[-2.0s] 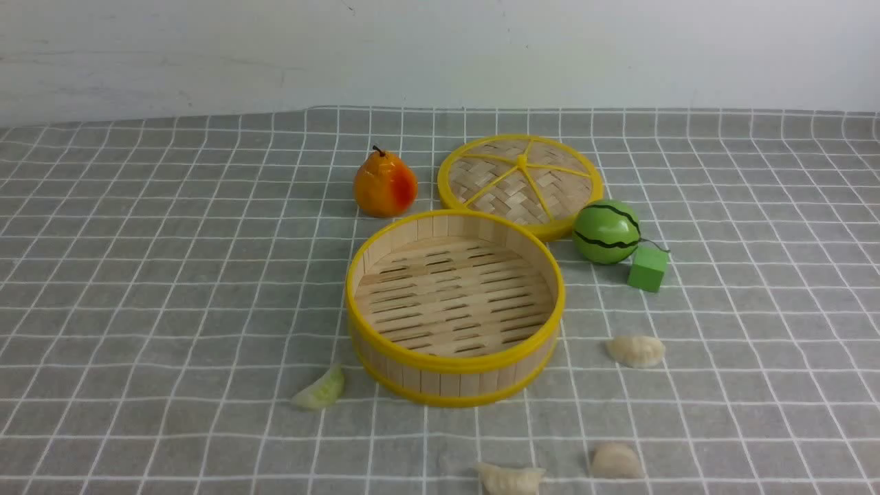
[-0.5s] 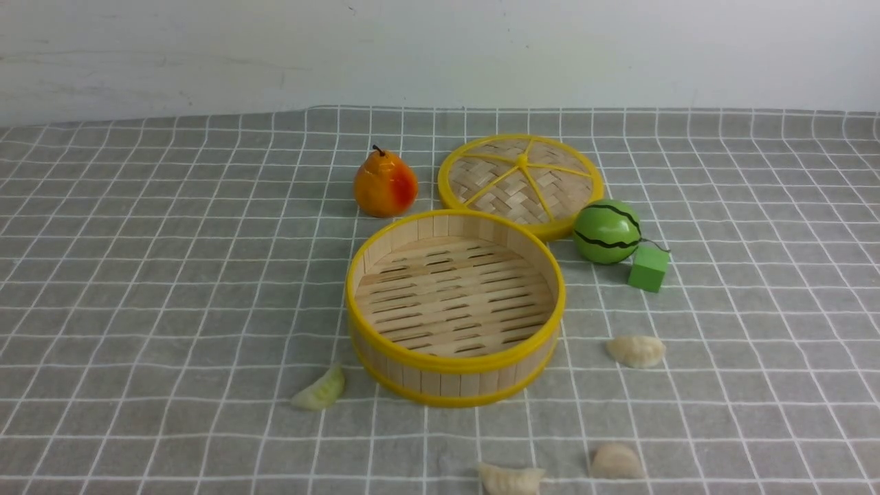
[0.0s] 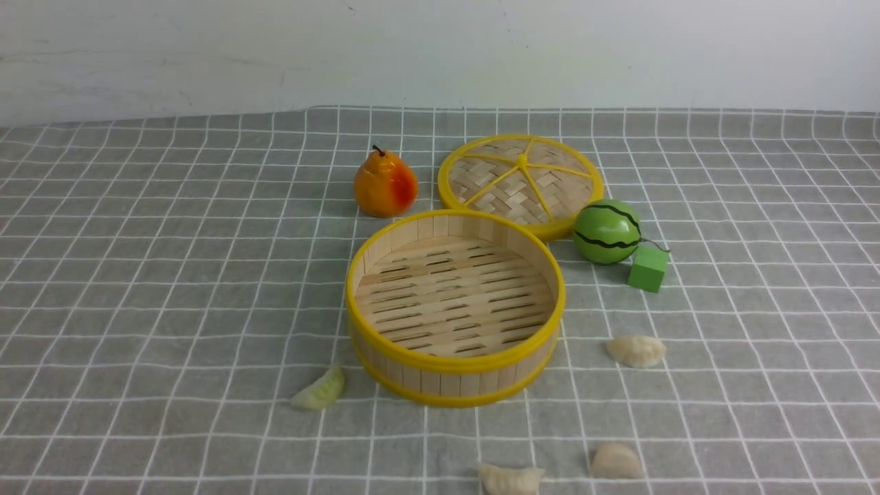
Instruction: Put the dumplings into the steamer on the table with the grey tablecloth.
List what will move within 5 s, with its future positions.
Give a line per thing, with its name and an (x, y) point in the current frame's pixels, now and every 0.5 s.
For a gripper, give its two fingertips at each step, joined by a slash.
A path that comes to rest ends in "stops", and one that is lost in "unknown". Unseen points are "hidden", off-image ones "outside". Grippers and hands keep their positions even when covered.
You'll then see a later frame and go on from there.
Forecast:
green dumpling: (320, 391) (320, 391) (320, 391) (320, 391) (320, 391) (321, 387) (326, 359) (330, 331) (413, 295) (462, 283) (462, 279)
robot's left gripper: outside outside outside/(74, 476) (81, 432)/(82, 430) (123, 434)/(123, 434) (232, 381)/(287, 402) (301, 374)/(341, 403) (316, 340)/(335, 350) (473, 263)/(495, 268) (456, 282)/(488, 288) (406, 125)/(463, 132)
robot's right gripper: outside outside outside outside (788, 426)/(788, 425) outside outside (722, 490)/(723, 487) (715, 479)/(719, 474) (719, 491)/(723, 485) (728, 473)/(731, 466)

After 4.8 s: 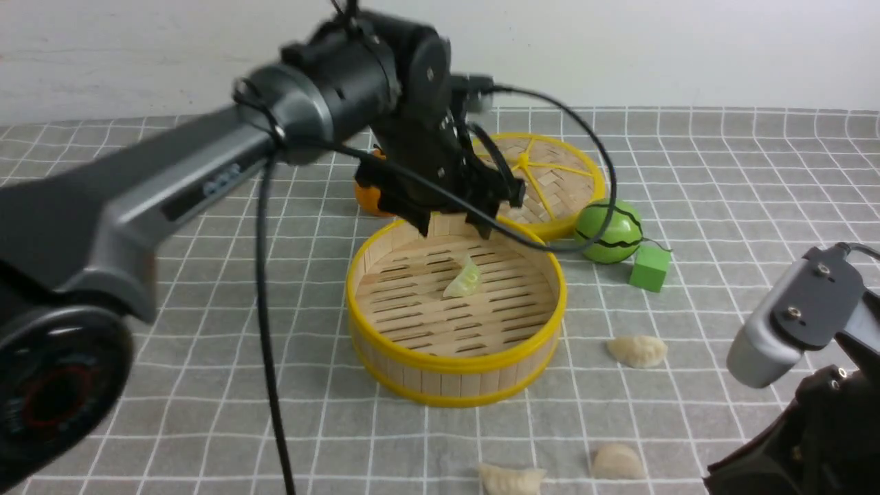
white dumpling: (510, 480) (510, 480) hidden hidden hidden hidden hidden (414, 308) stops
pink dumpling: (616, 461) (616, 461) (616, 461) (616, 461) (616, 461) (616, 461) (616, 461) (616, 461) (616, 461) (616, 461) (635, 472)
robot's left gripper: (434, 226)/(490, 234) outside (88, 302)/(88, 302) outside outside outside outside outside outside outside outside
robot's right gripper: (716, 490)/(720, 484) (673, 443)/(675, 434) (557, 453)/(561, 430) outside/(524, 429) (513, 491)/(517, 467) (401, 278)/(420, 265) (401, 317)/(420, 307) (415, 241)/(467, 205) (540, 381)/(575, 334) (628, 433)/(664, 396) (593, 472)/(619, 438)

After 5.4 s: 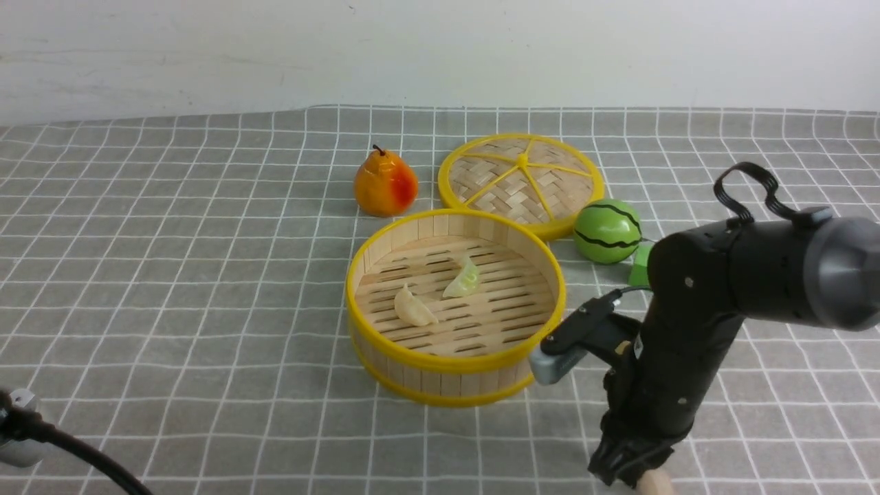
pink dumpling: (653, 483) (545, 382) (461, 300) stops
white dumpling: (637, 351) (637, 351) (637, 351) (637, 351) (622, 331) (604, 307) (587, 283) (518, 284) (499, 288) stops
robot's right gripper: (618, 471)/(624, 463) (539, 301)/(541, 300) (458, 283)/(459, 283) (504, 247)/(529, 234) (632, 341)/(665, 314) (621, 360)/(643, 334) (602, 308)/(617, 295) (488, 257)/(506, 250) (486, 276)/(513, 268) (556, 202)/(556, 202) (763, 170)/(764, 169)

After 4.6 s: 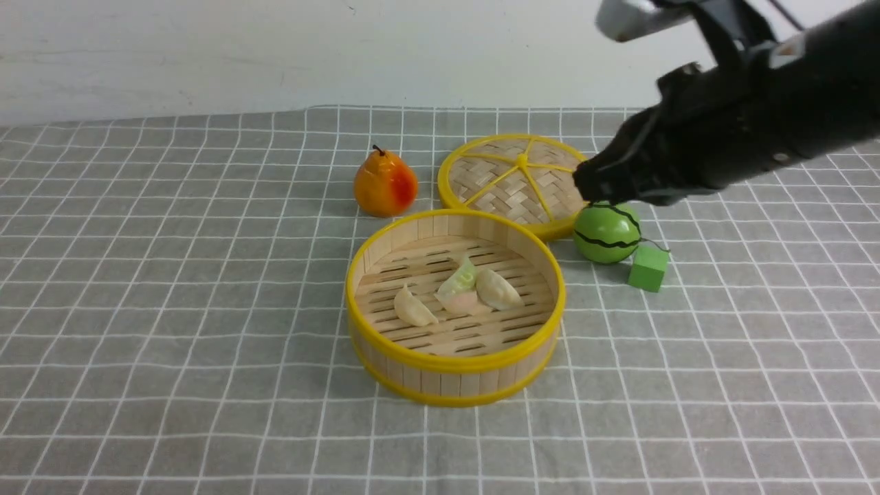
robot's right gripper: (580, 184)/(580, 184) (807, 176)/(808, 175) (845, 200)/(847, 198) outside outside outside stops

